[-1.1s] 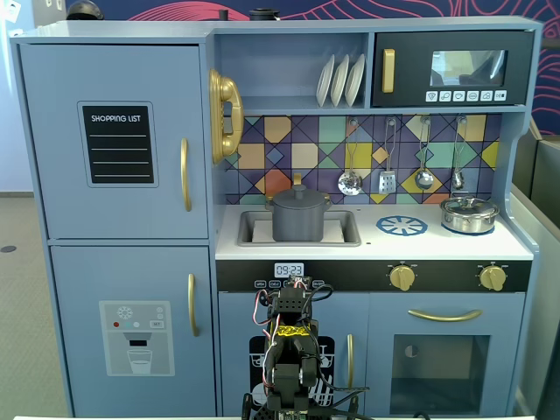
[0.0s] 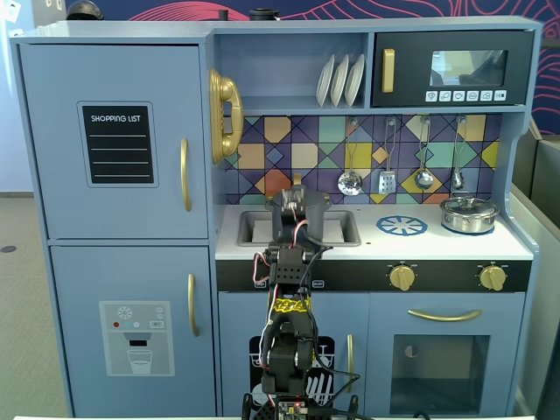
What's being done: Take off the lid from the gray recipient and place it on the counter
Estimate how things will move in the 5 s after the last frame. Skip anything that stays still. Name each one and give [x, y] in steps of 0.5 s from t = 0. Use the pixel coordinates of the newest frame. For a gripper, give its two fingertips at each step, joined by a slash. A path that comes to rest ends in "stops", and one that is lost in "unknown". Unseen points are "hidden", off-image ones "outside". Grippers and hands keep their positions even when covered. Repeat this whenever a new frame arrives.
gray pot lid: [298, 198] [298, 198] [298, 198] [298, 198] [298, 198] [298, 198] [300, 194] [306, 187] [334, 183] [379, 190] [395, 210]
black robot gripper: [288, 216]/[298, 216] [290, 202]/[307, 202] [290, 195]/[310, 195] [290, 191]/[310, 191] [291, 190]/[308, 190] [293, 189]/[306, 189] [294, 186]/[305, 186] [300, 179]/[311, 179] [328, 174]/[340, 176] [373, 182]/[384, 185] [390, 201]/[400, 205]

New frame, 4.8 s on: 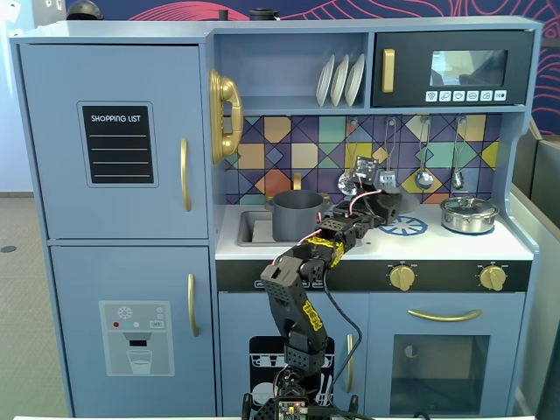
gray pot lid: [394, 202] [399, 226] [393, 233] stops
black robot gripper: [388, 193]/[398, 197] [394, 217]/[403, 220] [388, 224]/[398, 227] [384, 225]/[396, 229] [382, 223]/[395, 226] [379, 221]/[394, 224] [346, 234]/[360, 237] [304, 263]/[314, 264] [288, 289]/[295, 289] [287, 296]/[293, 296] [287, 295]/[293, 295]

